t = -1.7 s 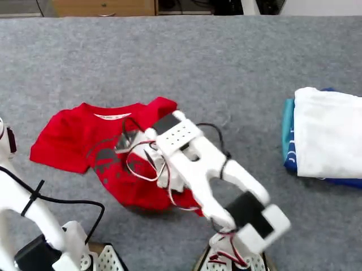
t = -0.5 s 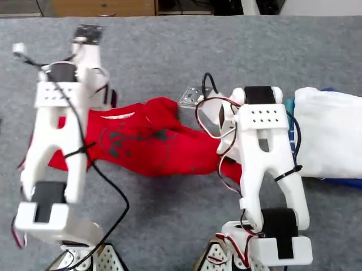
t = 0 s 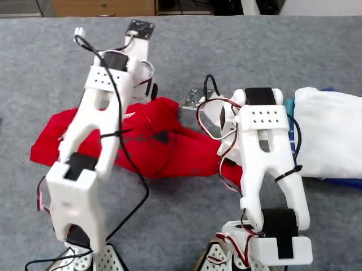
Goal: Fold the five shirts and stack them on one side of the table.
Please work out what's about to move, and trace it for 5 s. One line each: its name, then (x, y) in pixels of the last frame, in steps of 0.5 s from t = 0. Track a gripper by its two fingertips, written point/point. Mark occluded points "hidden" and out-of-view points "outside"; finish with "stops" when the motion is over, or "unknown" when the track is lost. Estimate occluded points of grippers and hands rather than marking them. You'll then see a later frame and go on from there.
red printed T-shirt: (134, 142) (134, 142) (137, 138) (145, 133) (153, 135) (161, 139) (166, 142) (165, 142) (162, 141) (155, 139) (150, 137)
left gripper: (144, 106)/(157, 108) (149, 107)/(155, 109) (119, 85)/(128, 85) (90, 69)/(105, 68) (110, 80)/(126, 80) (150, 98)/(165, 100) (174, 110)/(188, 113) (174, 113)/(184, 115) (162, 114)/(166, 115) (129, 109)/(134, 110) (107, 106)/(112, 109)
right gripper: (235, 159)/(232, 163) (235, 159)/(232, 163) (240, 128)/(237, 132) (243, 96)/(240, 100) (253, 108)/(250, 111) (271, 139)/(268, 143) (281, 158)/(277, 161) (279, 155)/(272, 160) (277, 149)/(265, 157) (273, 143)/(261, 153) (271, 139)/(258, 150)

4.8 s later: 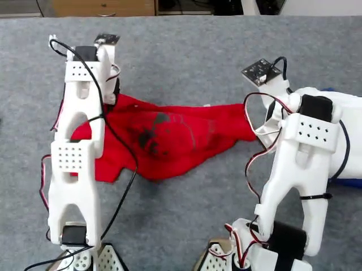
red printed T-shirt: (150, 137) (150, 136) (149, 135) (148, 134) (149, 135) (150, 135) (150, 135) (150, 135) (147, 133) stops
left gripper: (110, 106)/(114, 107) (104, 107)/(110, 112) (98, 109)/(105, 118) (94, 111)/(102, 122) (98, 110)/(105, 120) (101, 110)/(108, 119) (104, 110)/(110, 116) (104, 107)/(107, 110) (96, 95)/(100, 98) (89, 83)/(93, 86) (88, 90)/(91, 93)
right gripper: (271, 139)/(258, 150) (271, 139)/(258, 150) (271, 139)/(258, 150) (271, 139)/(258, 150) (271, 139)/(258, 150) (271, 139)/(258, 150) (271, 139)/(258, 150) (271, 139)/(258, 150) (271, 139)/(258, 150) (271, 139)/(258, 150) (242, 131)/(230, 142)

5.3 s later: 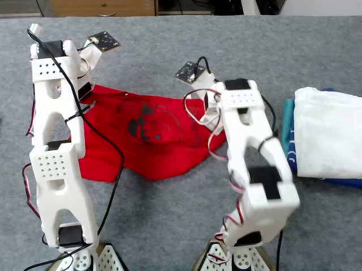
red printed T-shirt: (145, 134) (142, 131) (139, 128) (139, 128) (140, 129) (140, 130) (140, 130) (140, 125) (136, 109) (138, 73) (162, 75)
left gripper: (88, 97)/(91, 100) (73, 86)/(76, 89) (58, 75)/(62, 79) (57, 77)/(60, 80) (58, 81)/(61, 84) (58, 81)/(61, 84) (58, 81)/(61, 84) (55, 76)/(59, 80) (43, 54)/(47, 57) (17, 13)/(22, 15) outside
right gripper: (221, 124)/(210, 135) (219, 124)/(208, 135) (216, 125)/(207, 135) (208, 109)/(199, 119) (199, 94)/(189, 102) (190, 99)/(181, 106) (187, 101)/(184, 104) (189, 86)/(186, 89) (194, 47)/(190, 51) (242, 17)/(236, 20) (327, 21)/(317, 23)

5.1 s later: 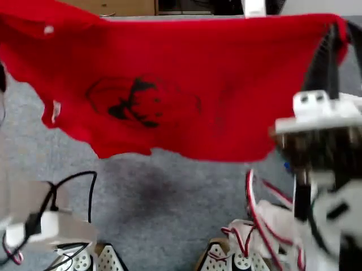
red printed T-shirt: (167, 78) (165, 143) (152, 119) (163, 133) (162, 119) (154, 108) (155, 121) (156, 133) (155, 138) (155, 145) (155, 147)
left gripper: outside outside (8, 41)/(14, 43) (76, 57)/(81, 59) (82, 44)/(86, 46) (76, 35)/(80, 37) (79, 59)/(83, 61) (83, 88)/(86, 91) (82, 106)/(86, 110) (92, 166)/(96, 169) (99, 187)/(102, 191)
right gripper: (345, 23)/(334, 25) (361, 75)/(359, 78) (296, 62)/(291, 65) (256, 77)/(252, 81) (240, 43)/(236, 46) (220, 28)/(216, 32) (222, 50)/(219, 53) (228, 82)/(225, 85) (238, 95)/(235, 99) (243, 108)/(239, 112) (253, 116)/(248, 121)

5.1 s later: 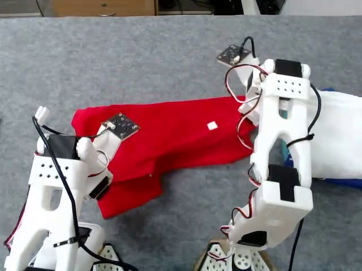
left gripper: (100, 191)/(103, 195) (101, 191)/(112, 207) (89, 180)/(100, 189) (86, 175)/(99, 182) (86, 175)/(99, 182) (86, 175)/(99, 182) (45, 171)/(58, 168) outside outside outside outside
right gripper: (255, 117)/(249, 123) (265, 110)/(255, 120) (240, 107)/(230, 116) (222, 113)/(214, 122) (235, 136)/(226, 145) (245, 132)/(236, 141) (229, 138)/(219, 147) (188, 162)/(180, 173) (157, 182)/(152, 196) (137, 198)/(134, 210) (130, 204)/(129, 208)

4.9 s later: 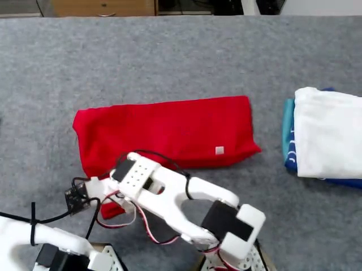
red printed T-shirt: (156, 147) (157, 147) (161, 141) (163, 137) (164, 136) stops
right gripper: (131, 205)/(130, 210) (128, 196)/(127, 200) (132, 170)/(131, 174) (131, 155)/(129, 159) (131, 147)/(130, 151) (134, 126)/(132, 132) (139, 114)/(135, 124) (138, 126)/(133, 136) (142, 121)/(137, 131) (119, 129)/(115, 139) (99, 149)/(97, 161)

